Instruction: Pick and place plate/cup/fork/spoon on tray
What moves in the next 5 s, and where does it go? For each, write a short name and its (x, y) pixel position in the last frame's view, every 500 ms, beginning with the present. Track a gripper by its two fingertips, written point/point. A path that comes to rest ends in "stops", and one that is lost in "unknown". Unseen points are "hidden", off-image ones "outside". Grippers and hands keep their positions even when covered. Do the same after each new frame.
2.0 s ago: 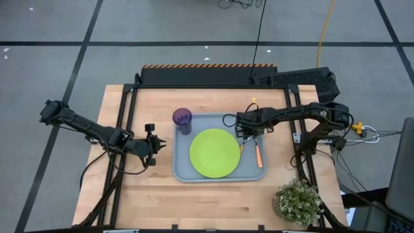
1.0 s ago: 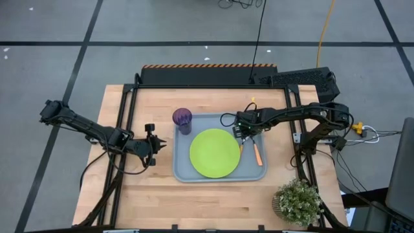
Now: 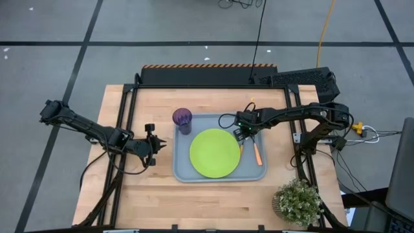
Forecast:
robot's right gripper: (244, 132)/(248, 130) (246, 131)/(247, 131) (246, 131)/(247, 131) (246, 130)/(247, 130) (245, 129)/(246, 129) (242, 131)/(244, 130) (243, 131)/(245, 130) (249, 126)/(252, 125) (250, 141)/(253, 140) (258, 152)/(261, 150) (256, 152)/(259, 151)

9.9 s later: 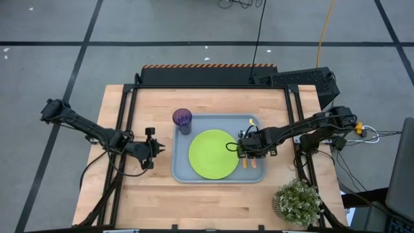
robot's left gripper: (165, 147)/(165, 150) (165, 147)/(165, 150) (164, 147)/(164, 150) (164, 147)/(164, 150) (165, 146)/(165, 149) (167, 139)/(167, 142) (150, 129)/(149, 132) (157, 139)/(156, 142) (163, 147)/(163, 150) stops
robot's right gripper: (251, 156)/(253, 156) (252, 156)/(255, 156) (250, 158)/(255, 158) (250, 157)/(256, 156) (250, 136)/(255, 135) (244, 108)/(249, 103) (261, 125)/(262, 119) (265, 144)/(264, 136) (263, 150)/(261, 143) stops

